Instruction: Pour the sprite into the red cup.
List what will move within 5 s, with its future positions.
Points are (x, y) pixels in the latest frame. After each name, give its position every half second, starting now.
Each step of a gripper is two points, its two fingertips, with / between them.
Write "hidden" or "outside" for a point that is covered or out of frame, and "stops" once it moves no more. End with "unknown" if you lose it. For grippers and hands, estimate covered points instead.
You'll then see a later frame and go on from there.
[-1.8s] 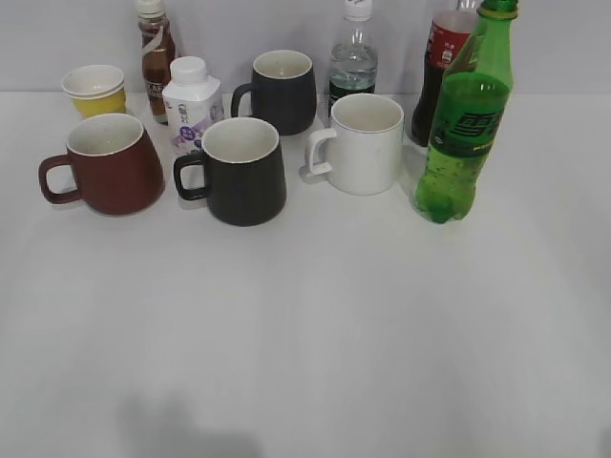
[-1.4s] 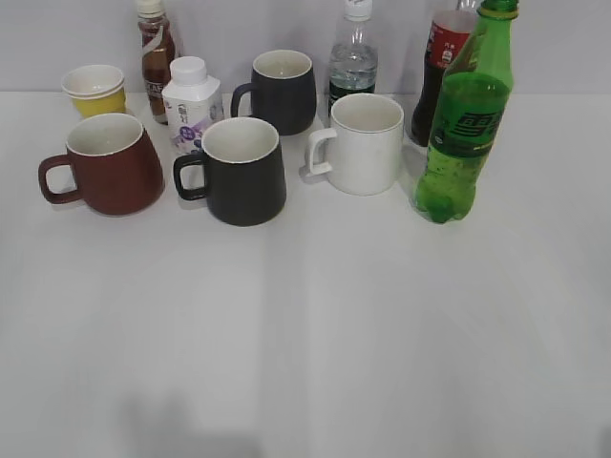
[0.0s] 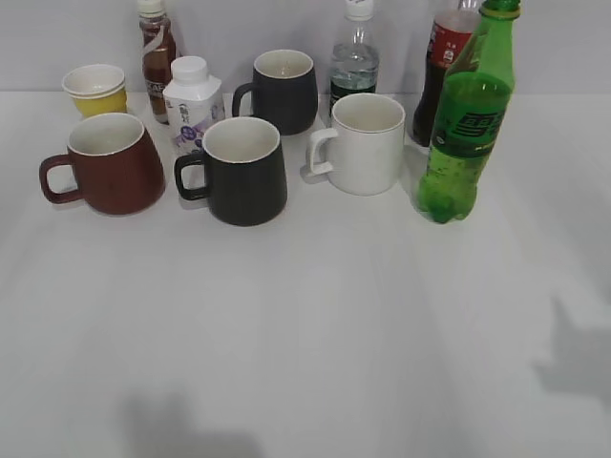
red mug: (108, 165) (108, 165) (108, 165) (108, 165) (108, 165) (108, 165) (108, 163) (116, 162) (115, 158) (82, 145) (50, 147)
robot's left gripper: outside outside (17, 179)/(46, 182) (23, 182)/(59, 183) (25, 181)/(58, 184) (29, 177)/(61, 179) (44, 165)/(69, 166) (68, 152)/(83, 155) (83, 147)/(87, 148) (34, 121)/(39, 122) outside/(1, 115)
robot's right gripper: outside outside outside outside outside outside outside outside (581, 136)/outside (559, 133)/outside (511, 141)/(570, 125)

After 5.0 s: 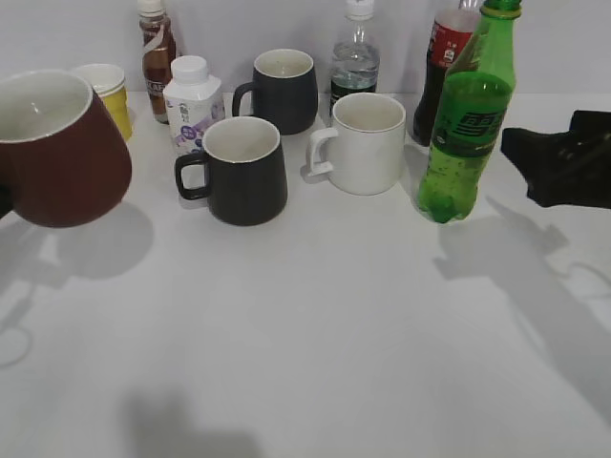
red mug: (50, 147) (91, 187) (133, 227) (172, 259) (218, 229) (261, 231) (301, 241) (316, 262) (321, 252) (327, 259) (332, 268)
green Sprite bottle: (466, 118) (467, 117) (469, 115) (474, 108) (467, 19) (443, 38) (418, 81) (417, 109) (418, 123) stops
robot's left gripper: outside/(1, 115) (36, 127)/(41, 130) (108, 161)/(112, 164) (153, 196)/(157, 199) (202, 177)/(205, 180) (255, 172)/(258, 175) (279, 184)/(281, 187) (298, 198)/(301, 202) (304, 185)/(306, 189) (312, 189)/(314, 193) (320, 199)/(323, 204)
robot's right gripper: (511, 141)/(570, 125) (458, 165)/(508, 148) (423, 152)/(468, 138) (426, 138)/(459, 127) (428, 50)/(464, 19) (395, 61)/(415, 12) (401, 120)/(404, 71) (408, 131)/(404, 83) (411, 130)/(402, 84) (413, 129)/(401, 84) (414, 122)/(402, 78)

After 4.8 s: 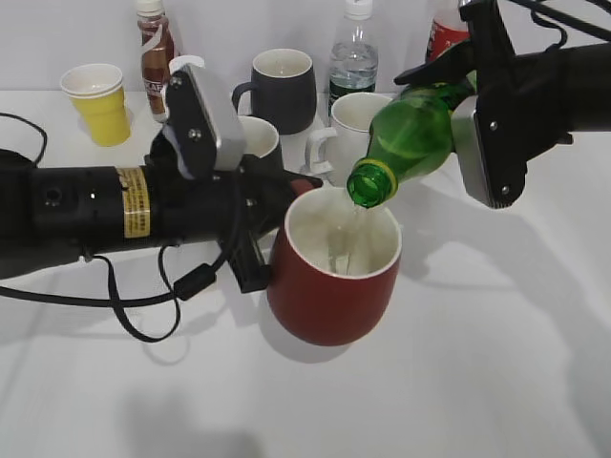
red mug: (332, 264) (331, 274) (331, 276) (331, 277) (331, 277) (331, 277) (285, 227) (227, 163) (169, 99) (122, 99) (77, 118)
green Sprite bottle: (420, 128) (421, 123) (422, 123) (420, 115) (420, 114) (420, 114) (438, 84) (460, 46) (482, 9) (492, 26) (498, 59)
robot's left gripper: (320, 192)/(322, 197) (319, 204)/(321, 208) (319, 204)/(321, 209) (318, 205)/(320, 209) (318, 206)/(320, 210) (318, 206)/(320, 210) (317, 201)/(319, 205) (298, 151)/(301, 154) (149, 62)/(154, 64) (36, 52)/(40, 54) (32, 100)/(36, 101)
robot's right gripper: (413, 124)/(401, 80) (414, 119)/(402, 75) (414, 117)/(401, 74) (415, 107)/(403, 64) (415, 106)/(403, 63) (415, 106)/(403, 62) (412, 108)/(406, 61) (405, 103)/(414, 54) (432, 4)/outside (453, 0)/outside (460, 82)/(498, 74)

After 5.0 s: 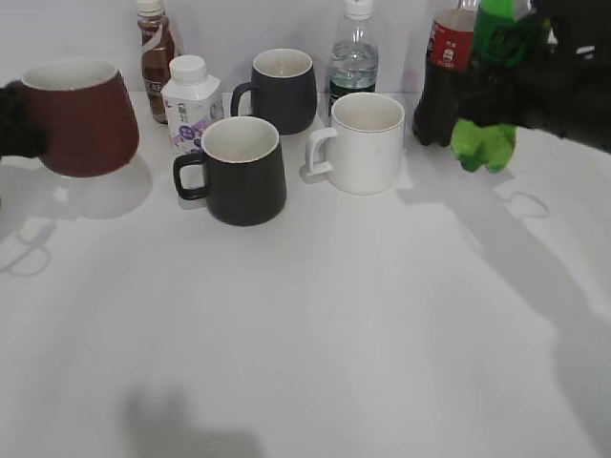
red mug: (77, 118) (99, 150) (104, 161) (106, 163) stops
green Sprite bottle: (498, 59) (498, 77) (498, 74) (492, 79) (481, 94) (482, 103) stops
robot's left gripper: (32, 100)/(36, 101) (58, 136)/(62, 137) (61, 144)/(65, 145) (55, 142)/(74, 147) (44, 153)/(66, 158) (35, 179)/(57, 182) (11, 193)/(35, 193) outside outside stops
robot's right gripper: (460, 82)/(498, 74) (458, 104)/(494, 95) (458, 101)/(494, 92) (451, 108)/(487, 100) (440, 123)/(474, 114) (439, 142)/(488, 131) (459, 166)/(511, 161) (532, 221)/(594, 220) outside outside outside

